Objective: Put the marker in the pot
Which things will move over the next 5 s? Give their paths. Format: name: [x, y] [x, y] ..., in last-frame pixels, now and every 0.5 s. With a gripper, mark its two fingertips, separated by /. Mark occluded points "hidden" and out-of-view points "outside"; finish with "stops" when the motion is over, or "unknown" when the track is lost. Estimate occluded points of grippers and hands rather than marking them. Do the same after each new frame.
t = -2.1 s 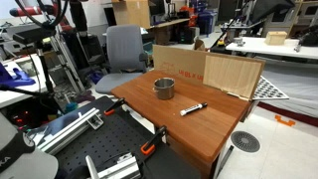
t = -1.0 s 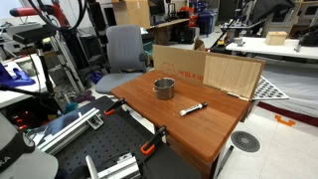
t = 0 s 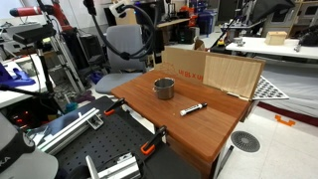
black and white marker: [193, 109] [193, 109] [193, 109] [193, 109] [193, 109] [193, 109] [193, 109] [194, 108] [192, 105] [190, 86] [184, 67]
gripper: [158, 63]/[150, 55] [188, 73]/[178, 65] [198, 90]/[187, 80] [206, 97]/[195, 87] [208, 106]/[198, 95] [210, 111]/[199, 100] [209, 110]/[202, 103] [208, 109]/[206, 106] [206, 106]/[204, 103] [205, 87]/[203, 84] [196, 63]/[194, 61]

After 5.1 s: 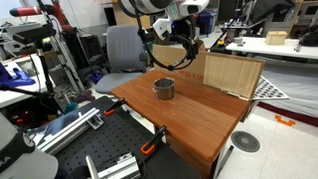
black and white marker: [182, 62] [180, 66] [175, 71] [172, 75] [174, 78] [172, 81] [170, 83] [169, 84] stops
gripper: [194, 60]/[192, 58] [193, 62]/[191, 59] [187, 64]/[185, 62] [183, 71]/[182, 69] [185, 72]/[183, 70] [181, 77]/[179, 76] [181, 79]/[178, 75] [176, 84]/[172, 76] [169, 76]/[166, 67] [159, 62]/[156, 53] [158, 56]/[156, 47]

